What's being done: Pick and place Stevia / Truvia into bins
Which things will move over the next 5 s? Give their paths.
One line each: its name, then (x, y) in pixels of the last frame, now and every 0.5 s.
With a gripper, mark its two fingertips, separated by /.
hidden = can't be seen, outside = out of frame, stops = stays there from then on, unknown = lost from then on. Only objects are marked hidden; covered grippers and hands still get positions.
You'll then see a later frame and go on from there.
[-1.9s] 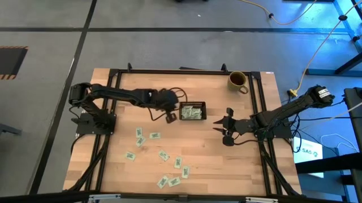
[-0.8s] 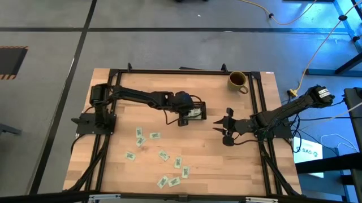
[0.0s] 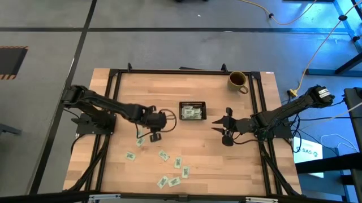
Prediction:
robot's left gripper: (161, 125)/(161, 127) (159, 133)/(159, 136) (159, 136)/(159, 136) (185, 119)/(185, 119) (189, 113)/(189, 113) (187, 110)/(187, 113) (160, 119)/(161, 121) (139, 128)/(140, 130) (140, 130)/(142, 131) (139, 133)/(139, 134) (153, 127)/(153, 127)

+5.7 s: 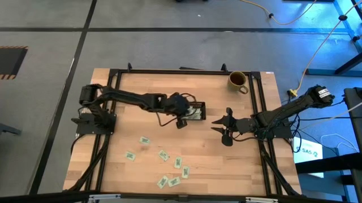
green sweetener packet: (145, 140) (145, 140) (145, 140) hidden hidden hidden hidden hidden hidden (191, 114) (191, 114)
robot's left gripper: (189, 112)/(189, 112) (189, 111)/(189, 111) (180, 110)/(180, 112) (160, 127)/(161, 130) (146, 140)/(147, 142) (146, 140)/(147, 141) (148, 141)/(148, 141) (179, 132)/(179, 132) (189, 113)/(190, 113) stops

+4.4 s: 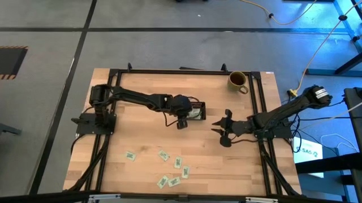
robot's left gripper: (189, 114)/(189, 114) (188, 114)/(188, 114) (188, 112)/(189, 114) (164, 126)/(164, 128) (140, 139)/(143, 141) (131, 151)/(134, 153) (132, 152)/(134, 153) (130, 156)/(132, 157) (131, 155)/(132, 156) (131, 158)/(133, 159) (143, 154)/(146, 155)

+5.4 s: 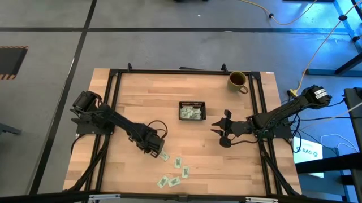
green sweetener packet: (186, 172) (186, 172) (186, 172) (186, 172) (186, 172) (186, 172) (186, 172) (186, 172) (185, 172) (185, 168) (187, 145)
robot's left gripper: (146, 147)/(147, 148) (148, 147)/(148, 147) (183, 131)/(183, 131) (190, 114)/(190, 114) (189, 111)/(190, 113) (182, 122)/(183, 124) (177, 123)/(177, 124) stops
robot's right gripper: (211, 130)/(212, 125) (211, 130)/(212, 125) (211, 130)/(211, 125) (210, 130)/(211, 125) (210, 130)/(211, 125) (205, 141)/(204, 136) (188, 164)/(185, 159) (187, 172)/(185, 168) (188, 172)/(186, 167) (187, 169)/(187, 168) (195, 147)/(195, 146)

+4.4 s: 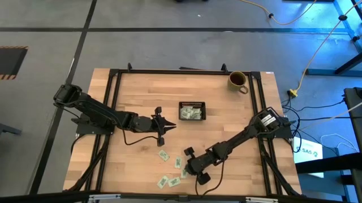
green sweetener packet: (184, 173) (187, 149) (189, 126) (190, 112) (190, 112) stops
robot's right gripper: (188, 170)/(187, 168) (193, 153)/(193, 153) (195, 121)/(195, 121) (196, 109)/(196, 109) (197, 111)/(197, 111) (196, 107)/(196, 105) (192, 136)/(190, 133) (180, 153)/(179, 151) (180, 161)/(178, 158) stops

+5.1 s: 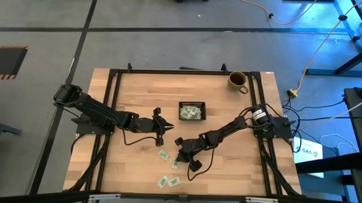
green sweetener packet: (176, 163) (176, 163) (177, 163) (179, 160) (187, 148) (188, 124) (188, 112) stops
robot's right gripper: (179, 160)/(179, 159) (180, 161)/(178, 158) (180, 160)/(180, 158) (180, 158)/(180, 158) (189, 145)/(189, 145) (195, 116)/(195, 116) (196, 110)/(196, 110) (196, 111)/(196, 110) stops

